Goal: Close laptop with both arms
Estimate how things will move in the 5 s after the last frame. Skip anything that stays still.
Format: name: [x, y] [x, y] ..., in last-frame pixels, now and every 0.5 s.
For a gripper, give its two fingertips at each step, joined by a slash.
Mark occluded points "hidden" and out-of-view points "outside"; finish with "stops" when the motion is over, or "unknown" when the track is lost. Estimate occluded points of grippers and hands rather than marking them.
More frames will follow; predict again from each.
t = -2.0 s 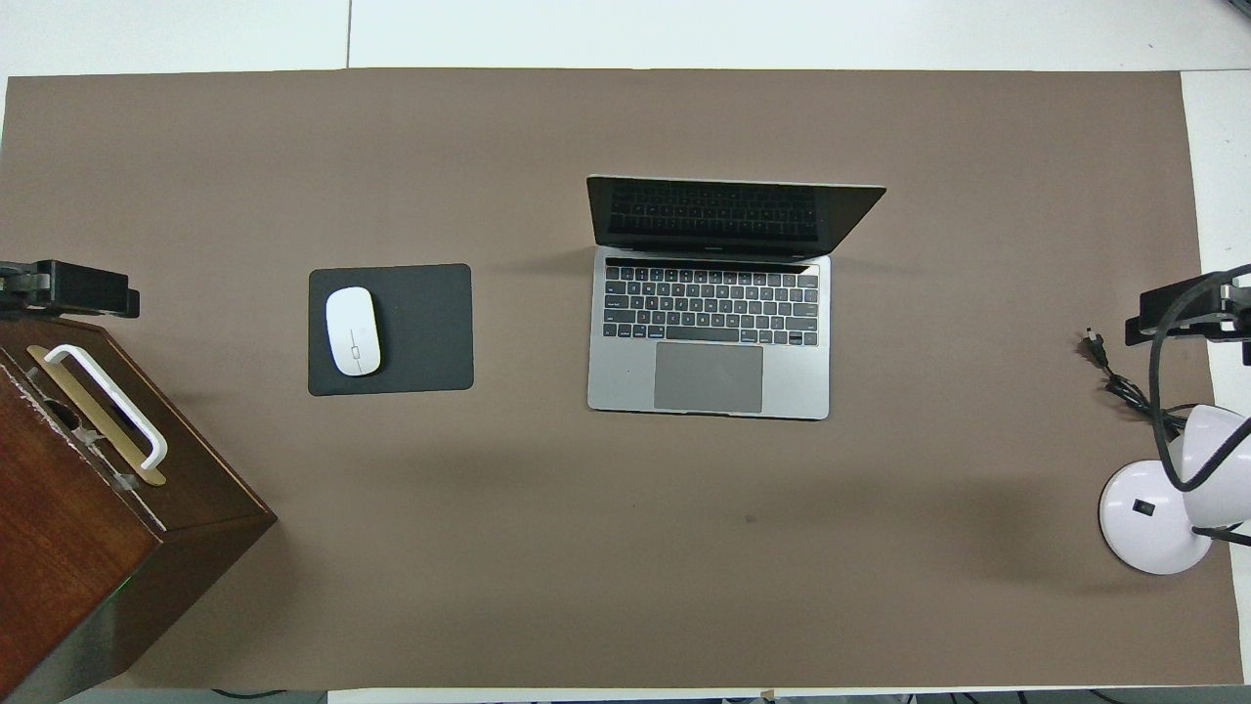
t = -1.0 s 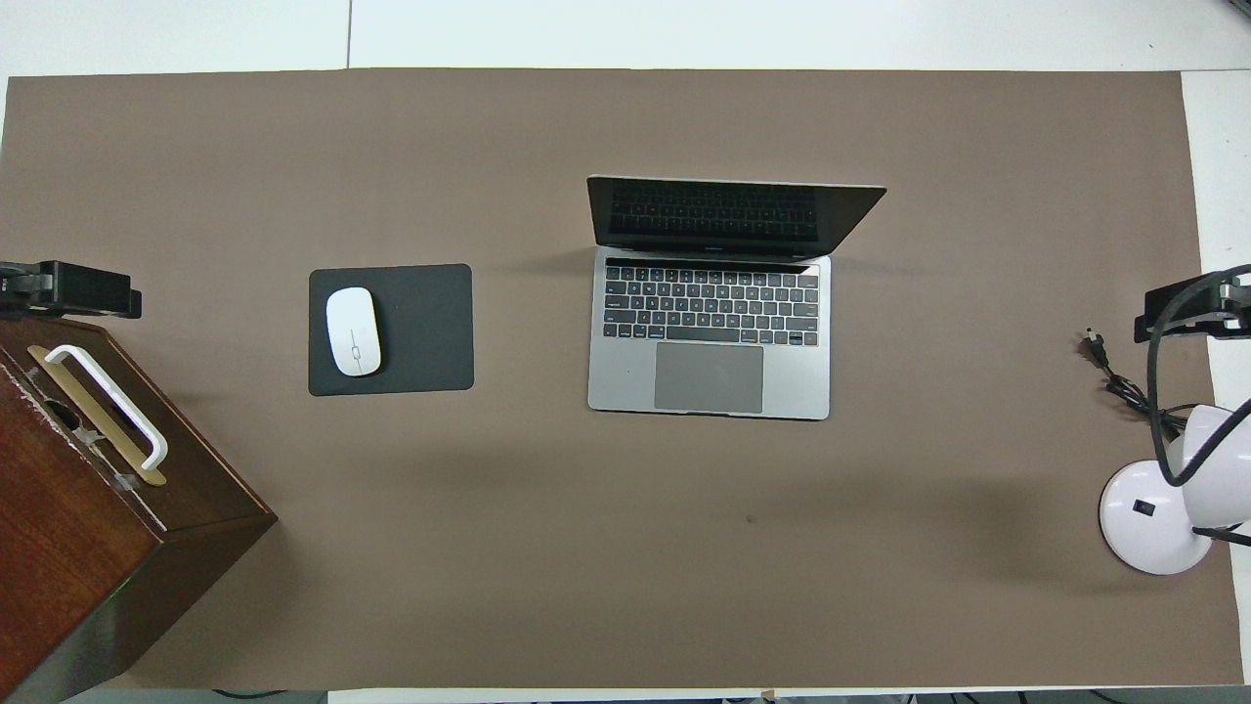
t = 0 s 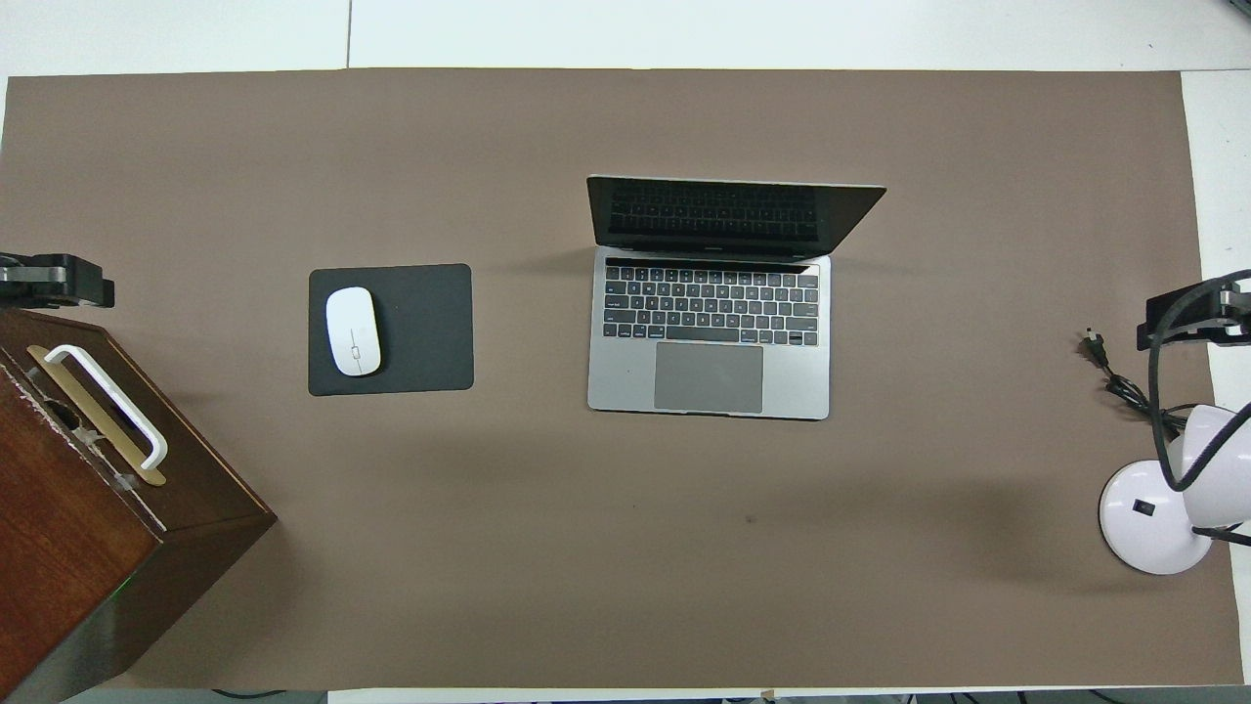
robot's left gripper: [91, 292]/[61, 294] [76, 266]/[76, 266] [119, 248]/[118, 248] [279, 265]/[278, 265] [392, 307]/[391, 307] [489, 337]/[488, 337] [550, 344]/[550, 344] [584, 348]/[583, 348] [596, 354]/[595, 354] [597, 361]/[597, 360] [596, 365]/[595, 365]
robot's right gripper: outside/[1147, 337] outside/[1166, 314] [1198, 221]/[1143, 218] [1093, 158]/[1092, 158] [973, 109]/[972, 109] [905, 80]/[904, 80] [826, 83]/[825, 83] [758, 109]/[757, 109] [739, 132]/[739, 132] [737, 143]/[736, 143] [719, 156]/[718, 156]

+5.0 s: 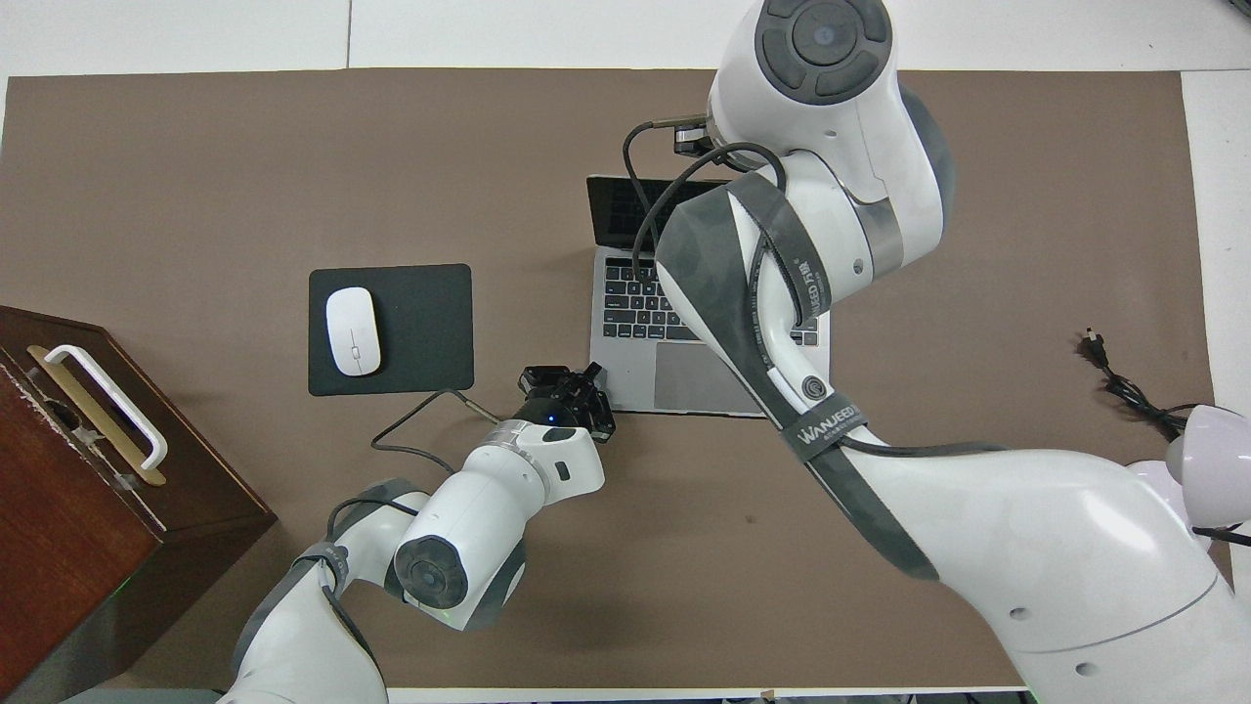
silver laptop: [719, 295] [719, 302] [717, 329] stops
robot's right gripper: [721, 155]/[720, 155] [707, 183]/[706, 183] [692, 237]/[692, 237] [721, 305]/[720, 304] [728, 336]/[728, 336] [744, 350]/[744, 350] [747, 359]/[746, 359] [742, 363]/[742, 363] [741, 366]/[740, 366] [741, 366]/[740, 366] [753, 362]/[752, 362]

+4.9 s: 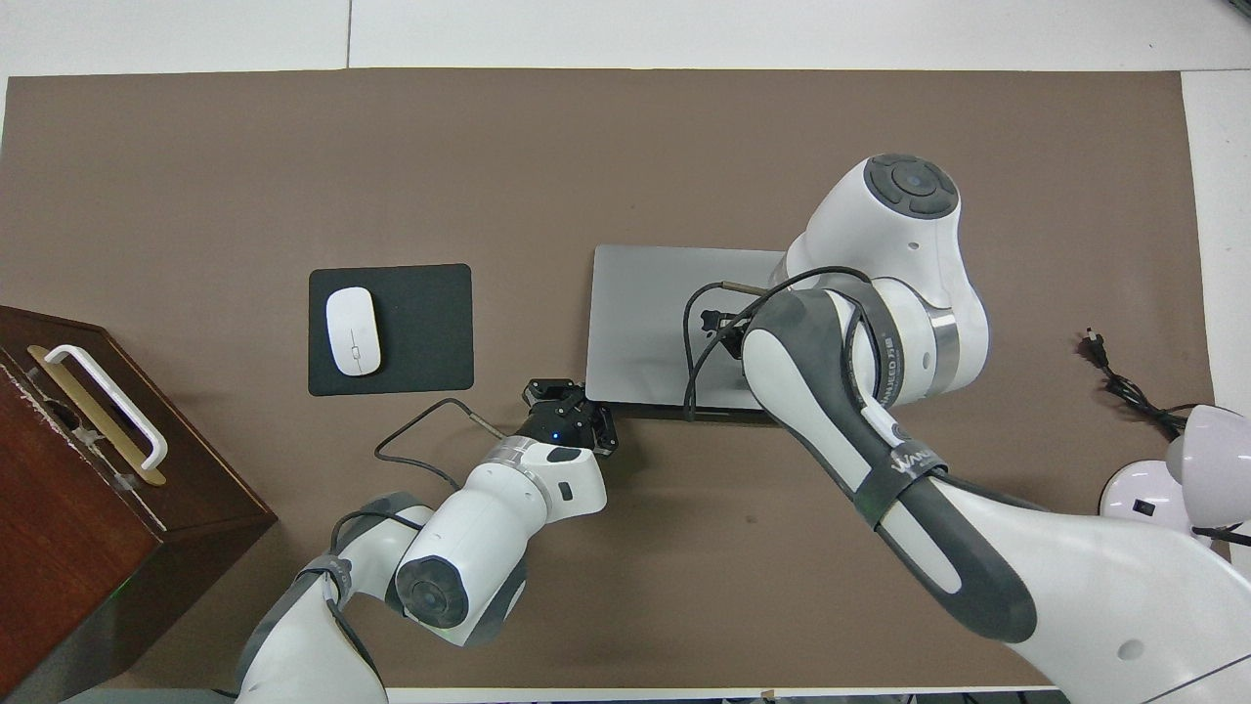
robot's left gripper: [600, 379]/[599, 378] [600, 379]/[599, 378] [599, 380]/[598, 379] [585, 394]/[585, 393] [547, 414]/[546, 413] [450, 409]/[429, 400] [330, 363]/[248, 350] [162, 308]/[69, 311] [73, 286]/outside [111, 293]/[6, 293] [121, 311]/[18, 311]
robot's right gripper: [748, 366]/[748, 366] [767, 351]/[766, 351] [826, 325]/[826, 325] [894, 310]/[845, 302] [1023, 294]/[935, 282] [1161, 284]/[1061, 279] [1209, 306]/[1102, 301] [1214, 330]/[1106, 324] [1175, 337]/[1074, 330] [1181, 345]/[1080, 337] [1190, 356]/[1090, 347]

